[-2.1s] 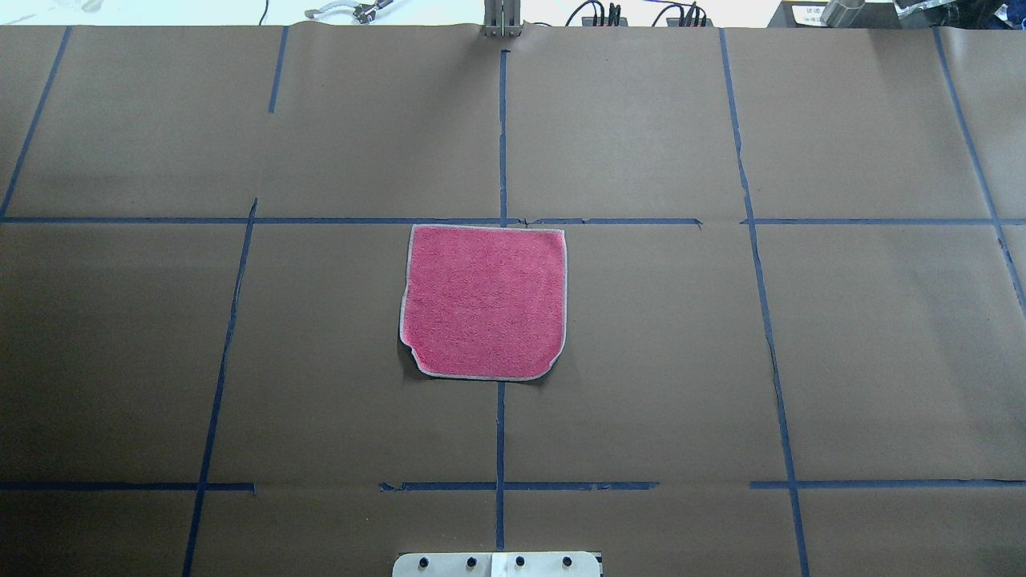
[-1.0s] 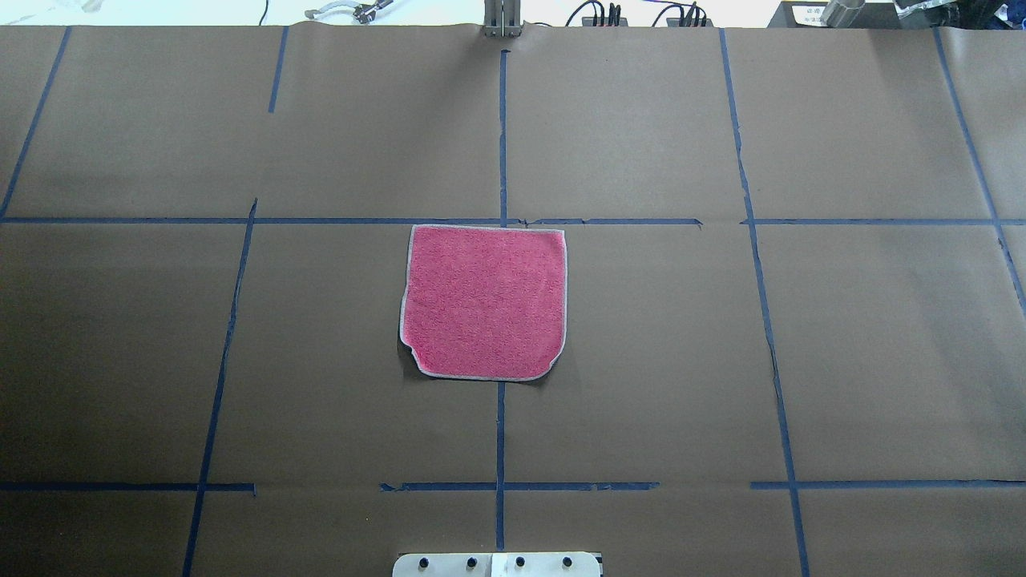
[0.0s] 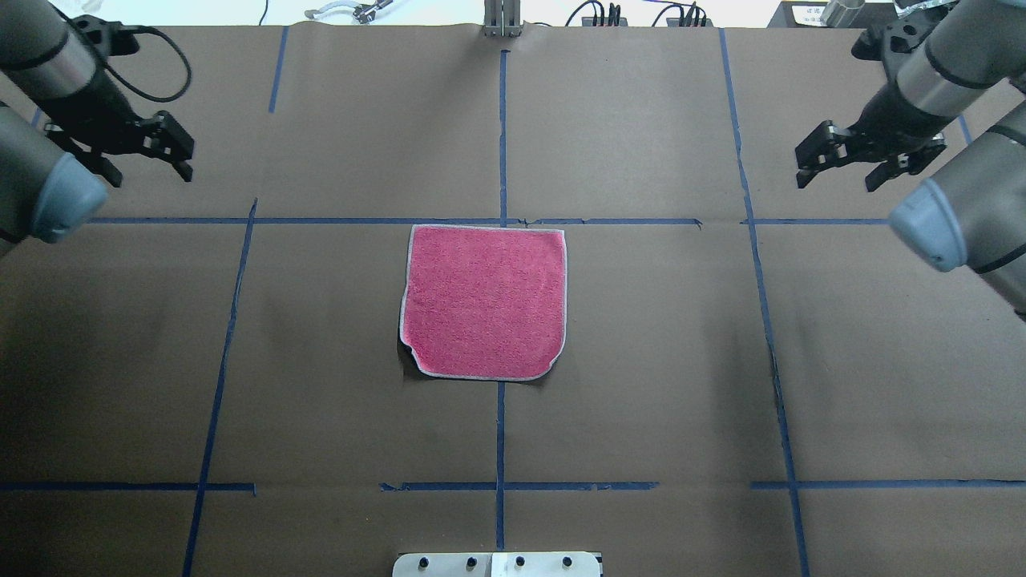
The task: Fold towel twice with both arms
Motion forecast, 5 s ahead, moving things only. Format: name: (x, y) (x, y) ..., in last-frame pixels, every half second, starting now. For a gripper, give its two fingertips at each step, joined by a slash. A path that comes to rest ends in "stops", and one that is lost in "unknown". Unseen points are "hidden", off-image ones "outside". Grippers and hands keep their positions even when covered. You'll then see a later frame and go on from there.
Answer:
robot's left gripper: (122, 184)/(188, 179) (258, 234)/(322, 217) (332, 295)/(392, 266) (373, 349)/(427, 310) (374, 361)/(425, 319) (375, 363)/(425, 323) (374, 364)/(424, 325) (378, 367)/(428, 330) (378, 369)/(427, 335) (388, 372)/(426, 345) (404, 364)/(414, 357)
robot's right gripper: (800, 185)/(864, 188) (682, 241)/(747, 254) (602, 285)/(664, 310) (556, 297)/(614, 329) (539, 294)/(593, 328) (537, 329)/(590, 362) (542, 343)/(594, 377) stops

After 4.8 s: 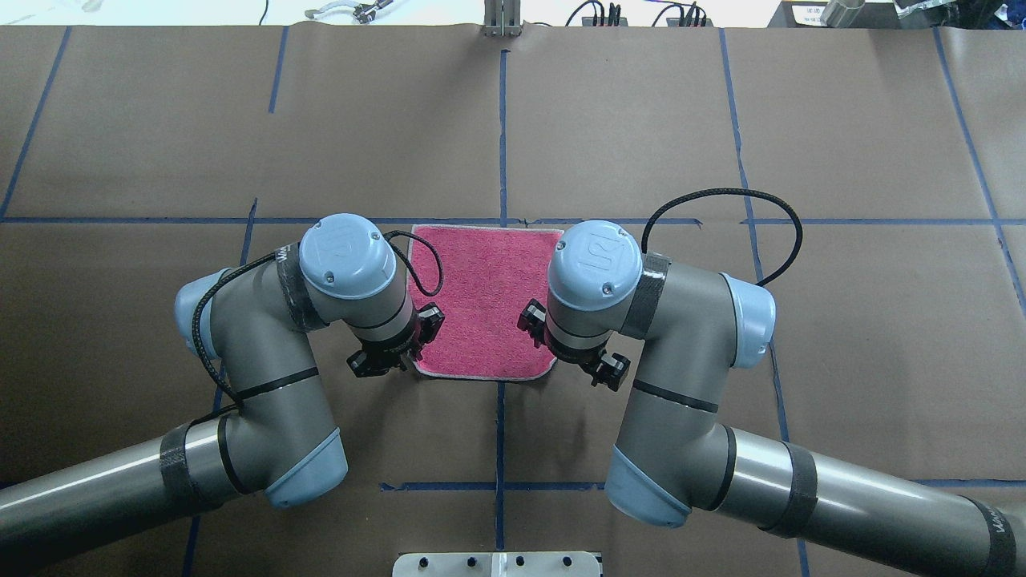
robot's left gripper: (400, 366)/(417, 354) (408, 361)/(411, 359) (409, 360)/(410, 359) (410, 357)/(411, 357) (411, 357)/(412, 357) (412, 357)/(412, 356) (412, 357)/(413, 356) (412, 356)/(413, 356) (413, 356)/(414, 355) (418, 359)/(419, 359) (411, 375)/(412, 375)
robot's right gripper: (543, 344)/(595, 378) (543, 345)/(595, 379) (537, 348)/(587, 381) (526, 346)/(575, 381) (534, 348)/(583, 384) (539, 355)/(574, 380) (551, 367)/(559, 373) (554, 371)/(554, 371) (552, 367)/(552, 367) (551, 363)/(551, 363) (561, 373)/(561, 373)

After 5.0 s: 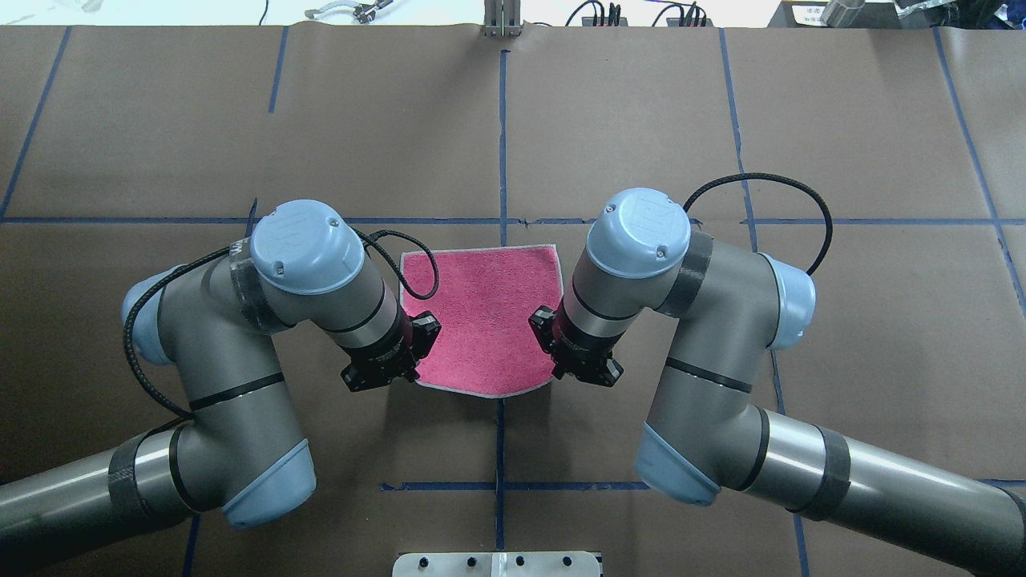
robot's left gripper: (412, 374)/(413, 374) (407, 383)/(408, 383) (409, 385)/(410, 384) (405, 364)/(406, 363) (403, 339)/(403, 338) (412, 320)/(412, 319) (409, 305)/(410, 304) (410, 289)/(410, 288) (410, 283)/(411, 283) (412, 283)/(413, 282) (408, 281)/(422, 264)
robot's right gripper: (560, 372)/(560, 372) (570, 386)/(570, 386) (568, 391)/(568, 391) (570, 369)/(570, 369) (565, 348)/(565, 348) (553, 327)/(553, 327) (552, 309)/(552, 309) (554, 299)/(554, 299) (560, 300)/(561, 300) (562, 301)/(562, 302) (561, 293)/(568, 299)

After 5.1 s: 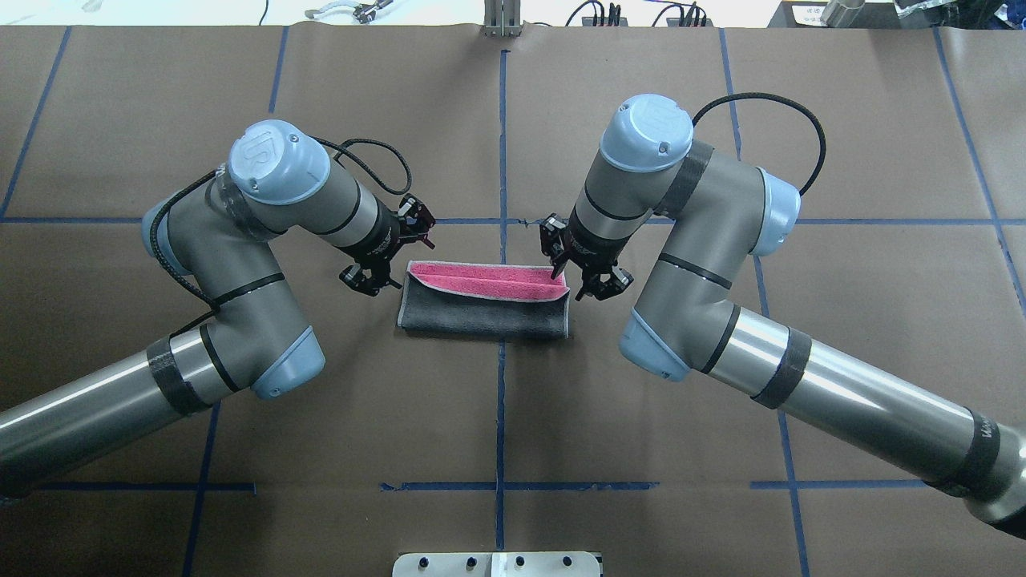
robot's left gripper: (402, 279)/(424, 252) (376, 248)/(417, 204) (348, 241)/(400, 211) (342, 258)/(398, 243) (350, 309)/(405, 305) (360, 318)/(415, 311) (375, 316)/(422, 308) (385, 317)/(420, 311) (396, 318)/(417, 315) (408, 317)/(410, 317) (425, 316)/(425, 316)
robot's right gripper: (560, 279)/(576, 293) (567, 211)/(614, 251) (616, 192)/(670, 228) (703, 211)/(764, 227) (825, 221)/(886, 216) (927, 206)/(987, 195) (939, 204)/(999, 193) stops

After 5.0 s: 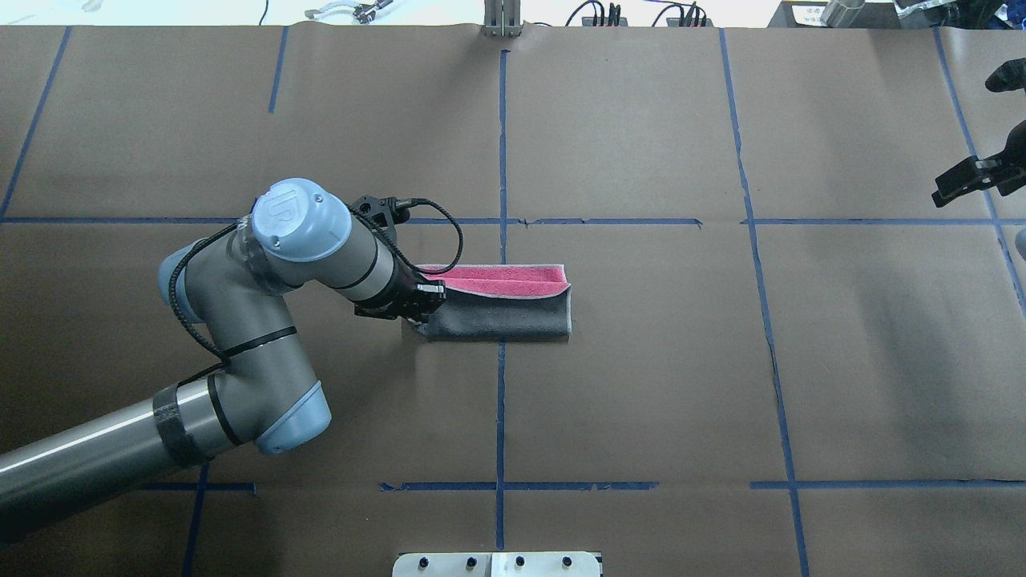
pink and grey towel: (492, 301) (506, 300) (516, 298) (523, 297) stops
robot's left gripper: (423, 317)/(424, 317) (466, 292)/(466, 292) (515, 273)/(516, 273) (554, 292)/(555, 292) (566, 313)/(567, 314) (553, 300)/(585, 313) (481, 243)/(538, 266) (396, 198)/(457, 216) (187, 131)/(250, 137) outside/(1, 107) outside
robot's right gripper: (938, 201)/(998, 190) (938, 201)/(997, 190) (940, 201)/(999, 191) (944, 200)/(1003, 191) (946, 200)/(1005, 191) (947, 199)/(1006, 190) (945, 187)/(1004, 178) (954, 169)/(1015, 158) (1004, 142)/outside outside outside

